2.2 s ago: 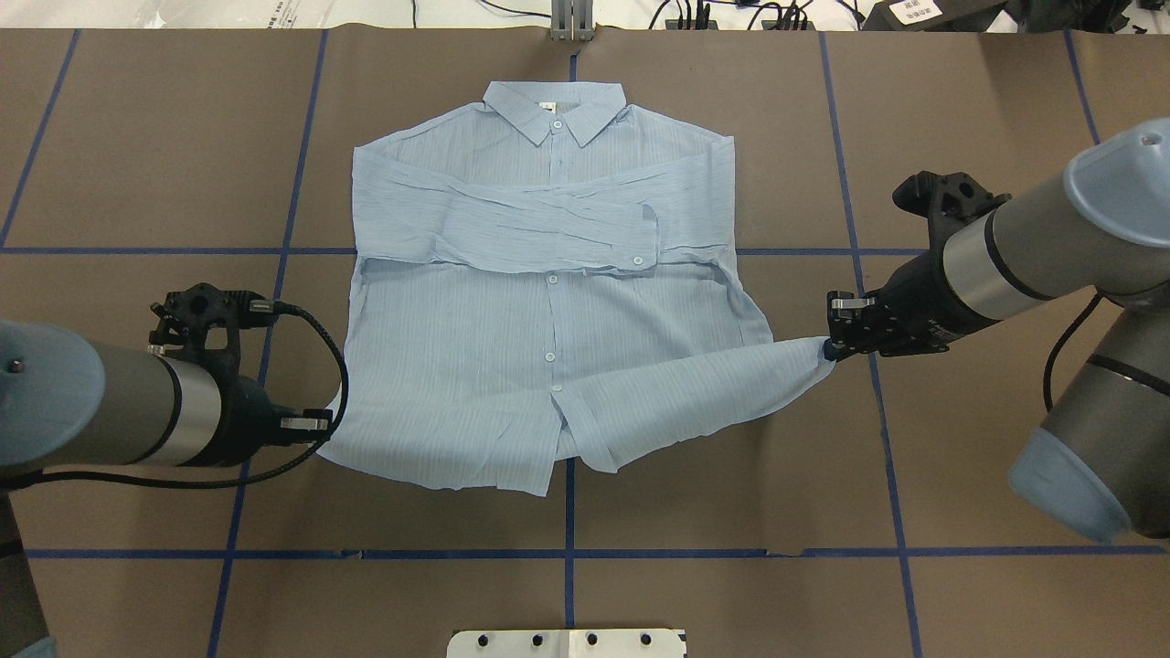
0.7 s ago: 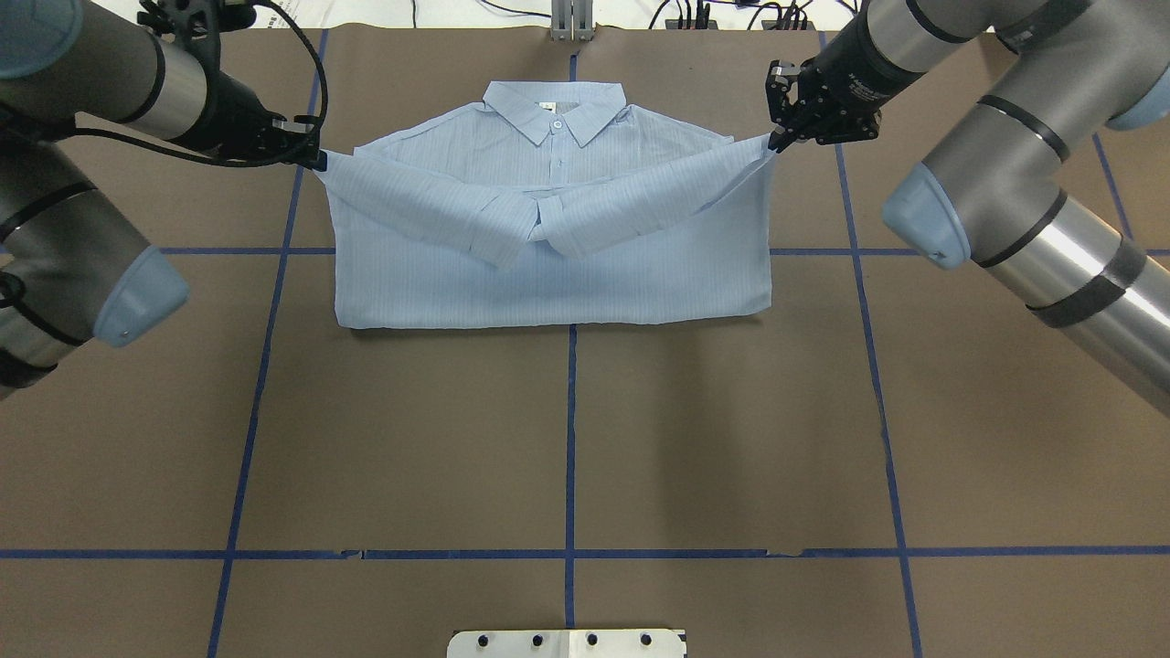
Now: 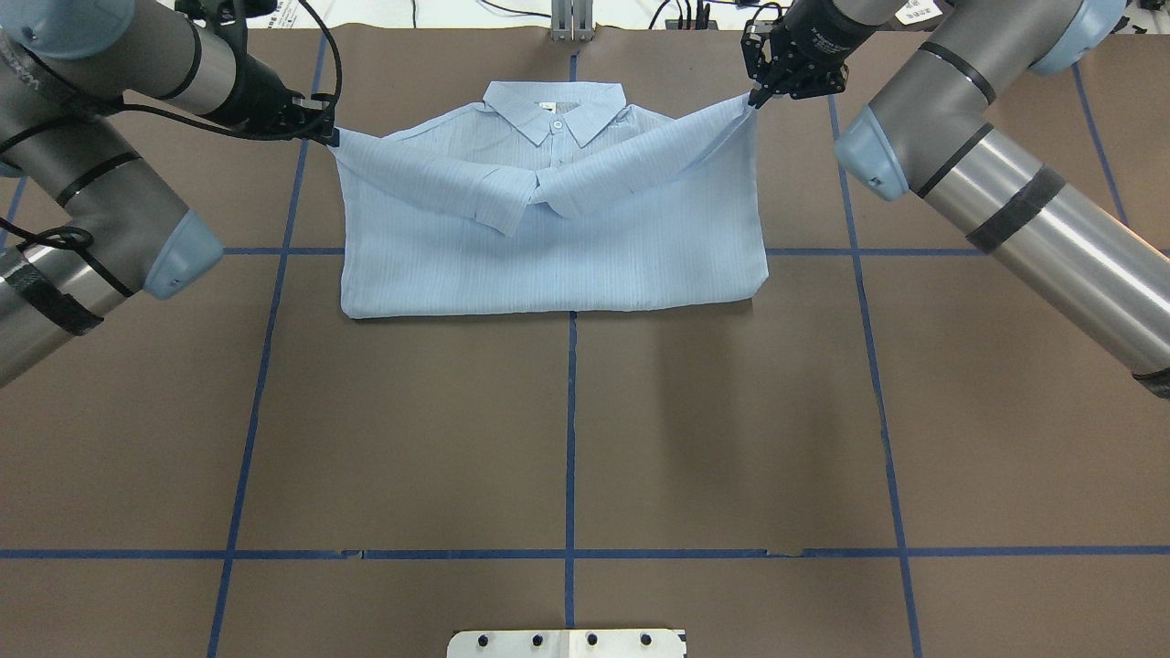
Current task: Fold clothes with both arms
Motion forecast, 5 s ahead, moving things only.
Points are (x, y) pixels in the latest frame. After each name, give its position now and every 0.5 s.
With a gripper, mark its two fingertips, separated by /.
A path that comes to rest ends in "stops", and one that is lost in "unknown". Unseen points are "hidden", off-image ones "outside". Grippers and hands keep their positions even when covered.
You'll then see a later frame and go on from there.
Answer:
robot's left gripper: (337, 140)/(337, 139) (344, 138)/(345, 138) (349, 135)/(350, 135) (345, 139)/(345, 139) (342, 141)/(343, 141) (333, 139)/(348, 137) (283, 122)/(339, 117) stops
robot's right gripper: (753, 102)/(753, 102) (754, 110)/(754, 110) (741, 104)/(741, 105) (740, 109)/(741, 109) (740, 111)/(740, 111) (726, 106)/(737, 111) (707, 110)/(764, 131) (719, 222)/(778, 239) (727, 255)/(777, 267) (737, 265)/(754, 269) (747, 266)/(747, 266)

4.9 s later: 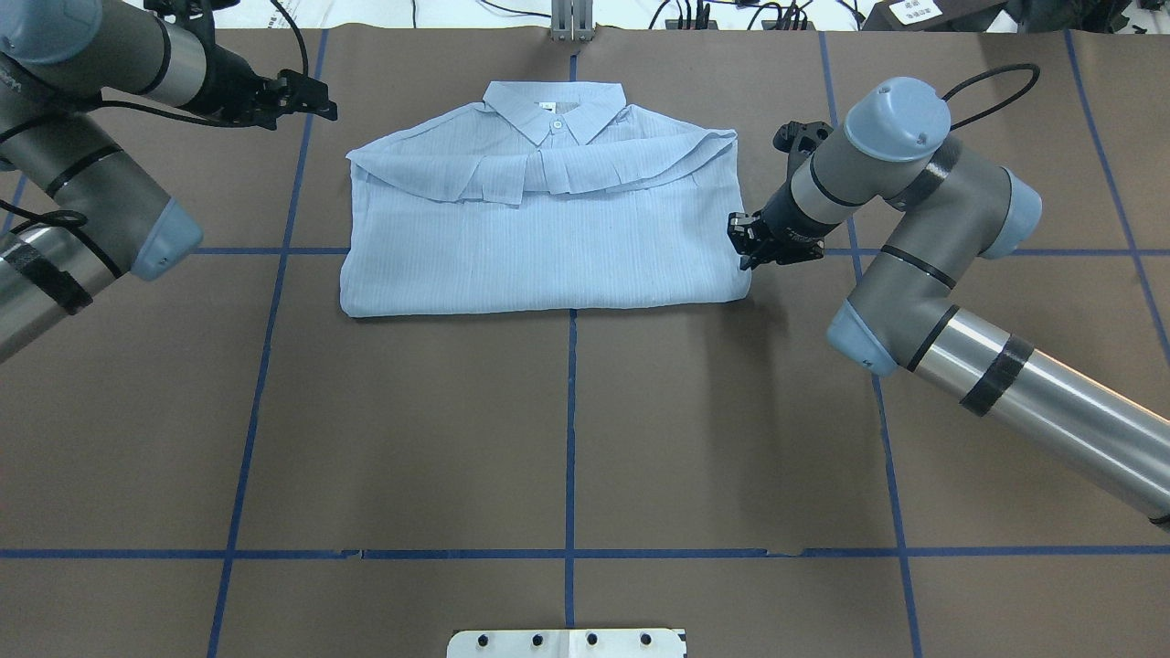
light blue shirt: (552, 214) (578, 228) (636, 278) (698, 384) (709, 439) stops
robot's left gripper: (279, 122)/(335, 114) (277, 121)/(331, 113) (268, 130)/(322, 122) (275, 133)/(328, 124) (279, 134)/(334, 124) (357, 217)/(411, 198) (446, 308)/(499, 288) (469, 341)/(514, 326) (470, 350)/(514, 336) stops
robot's right gripper: (745, 265)/(745, 265) (792, 305)/(793, 305) (864, 390)/(864, 390) (837, 583)/(837, 583) outside (751, 439)/(808, 441) (771, 313)/(829, 324) (773, 300)/(831, 312) stops

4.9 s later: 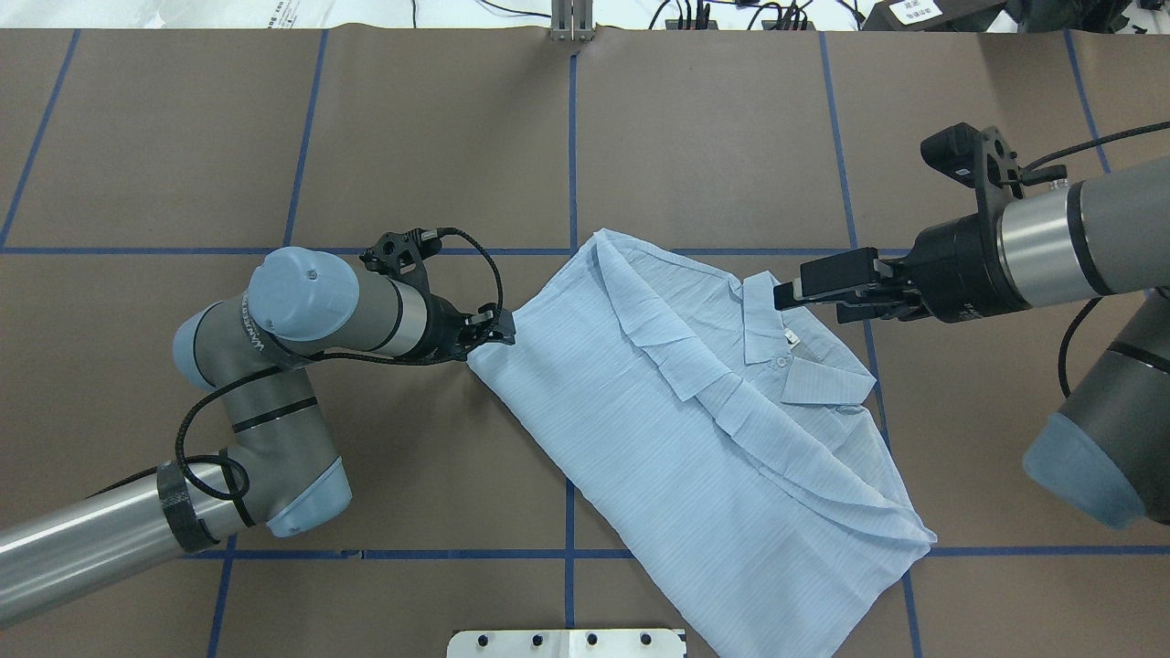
robot's left gripper: (467, 351)/(511, 337) (470, 352)/(511, 339) (493, 344)/(496, 343) (488, 344)/(489, 343) (464, 344)/(498, 333) (447, 348)/(507, 328) (455, 349)/(512, 331) (463, 356)/(513, 340) (467, 357)/(513, 343) (473, 359)/(510, 347) (489, 356)/(496, 353)

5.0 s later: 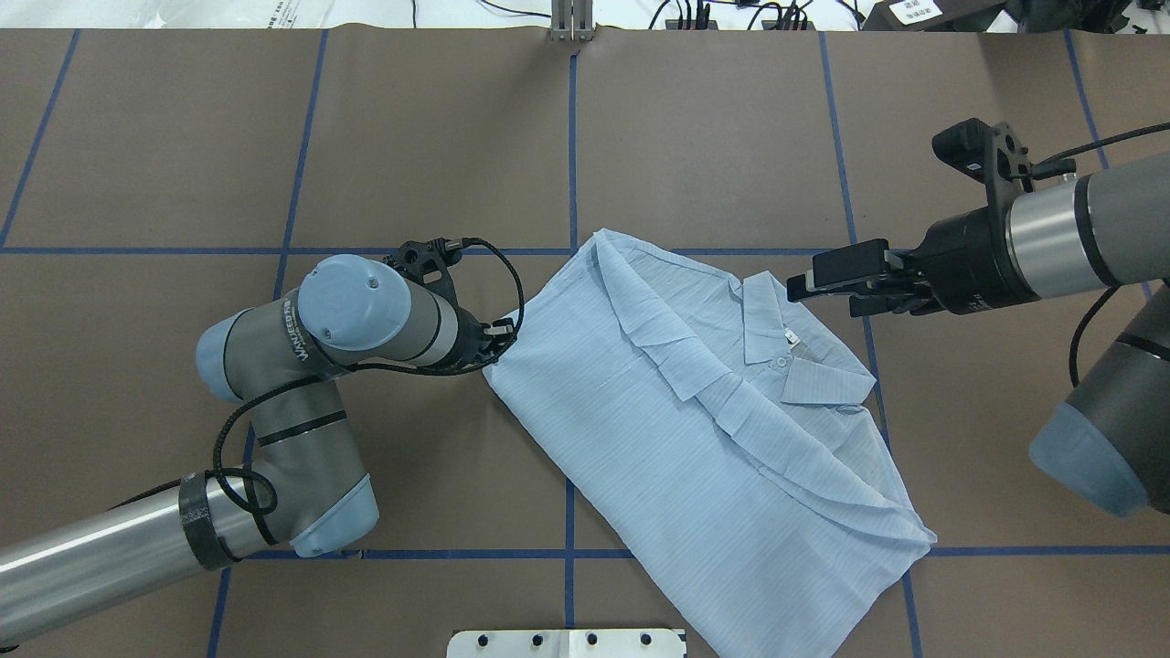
light blue shirt: (709, 439) (674, 418) (640, 396) (625, 371) (609, 345) (600, 329) stops
robot's left gripper: (489, 356)/(495, 354) (480, 338)/(481, 338) (457, 245)/(458, 245) (491, 164)/(492, 163) (510, 134)/(511, 134) (476, 116)/(510, 107) (401, 134)/(460, 120) (326, 166)/(392, 156) (288, 192)/(355, 183) (281, 203)/(348, 194) (282, 209)/(348, 199)
robot's right gripper: (788, 292)/(846, 306) (791, 289)/(849, 304) (795, 283)/(852, 298) (798, 277)/(855, 293) (798, 276)/(856, 292) (797, 274)/(855, 291) (783, 290)/(843, 305) (750, 325)/(815, 329) (673, 386)/(745, 375) (639, 444)/(707, 420) (633, 458)/(697, 431)

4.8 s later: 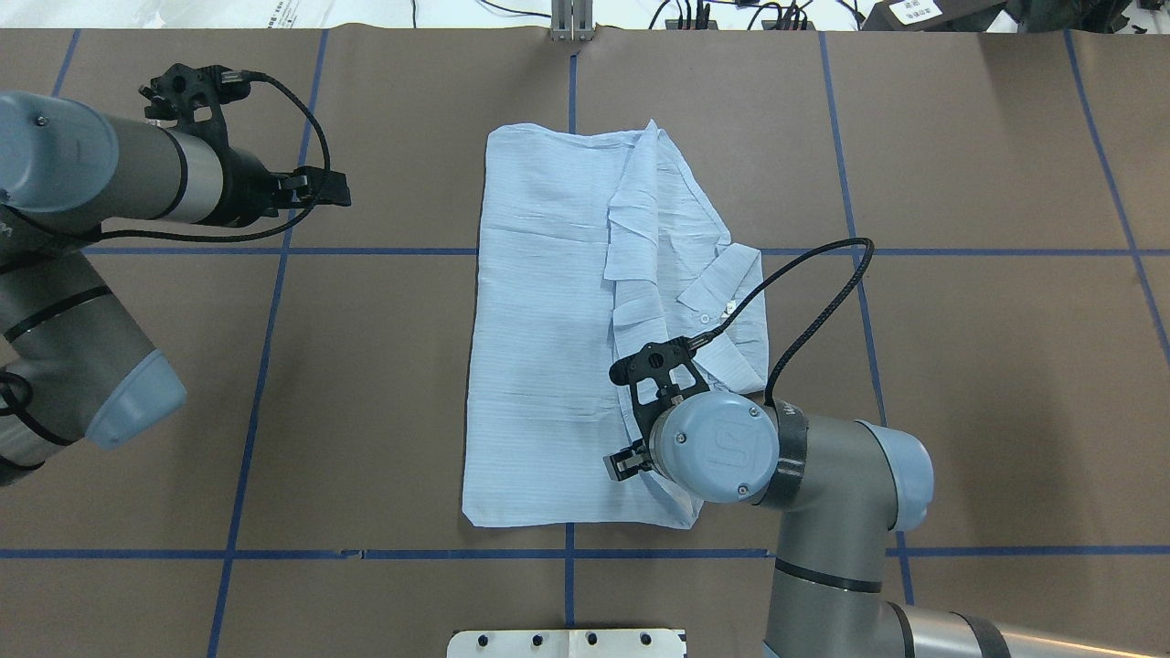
robot's left gripper: (280, 206)/(346, 197) (284, 212)/(350, 203) (287, 214)/(353, 205) (302, 225)/(368, 215) (330, 240)/(395, 228) (336, 241)/(401, 230) (338, 244)/(402, 233) (378, 309)/(442, 292) (430, 415)/(494, 394) (444, 466)/(505, 448) (452, 490)/(507, 476)
robot's right gripper: (632, 455)/(698, 429) (638, 462)/(702, 435) (642, 465)/(704, 437) (657, 444)/(720, 417) (718, 438)/(782, 410) (775, 442)/(840, 414) (705, 392)/(773, 365) (686, 388)/(756, 364) (680, 403)/(755, 392) stops

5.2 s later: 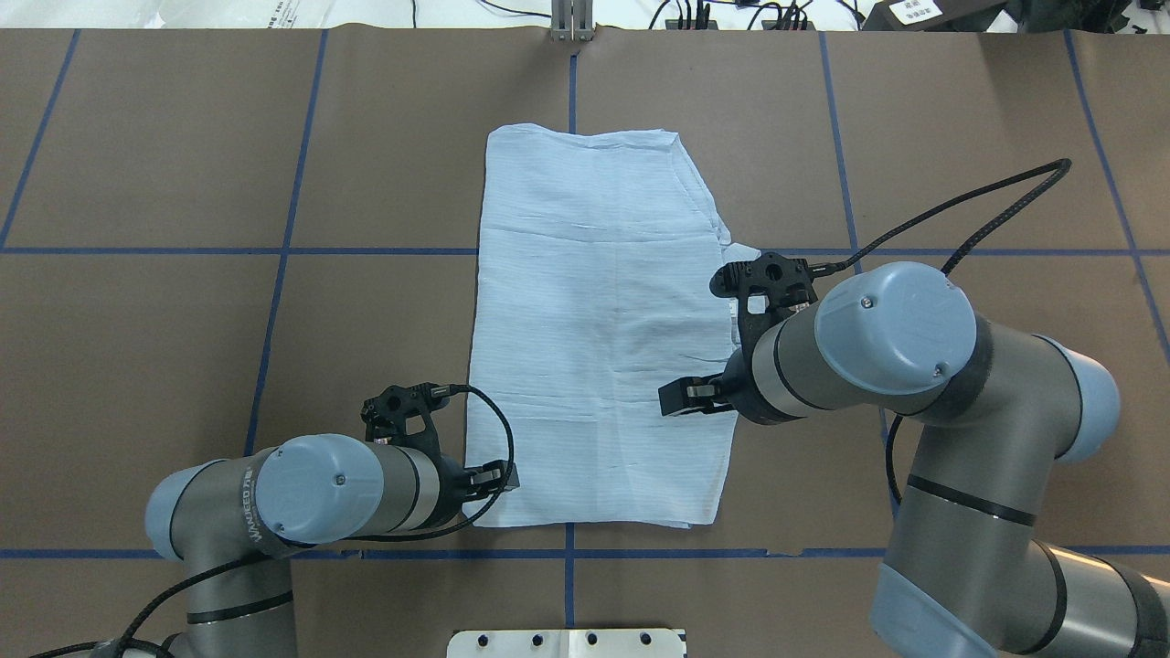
robot's left gripper: (454, 494)/(506, 481) (460, 504)/(507, 492) (464, 505)/(507, 495) (467, 514)/(508, 504) (484, 511)/(498, 507) (497, 503)/(499, 503) stops
robot's right gripper: (677, 406)/(752, 398) (679, 404)/(754, 396) (684, 398)/(760, 392) (687, 400)/(763, 393) (687, 400)/(763, 393) (687, 402)/(763, 403) (666, 446)/(740, 464) (652, 485)/(718, 519) (646, 496)/(710, 530) (644, 504)/(708, 536) (647, 503)/(699, 530)

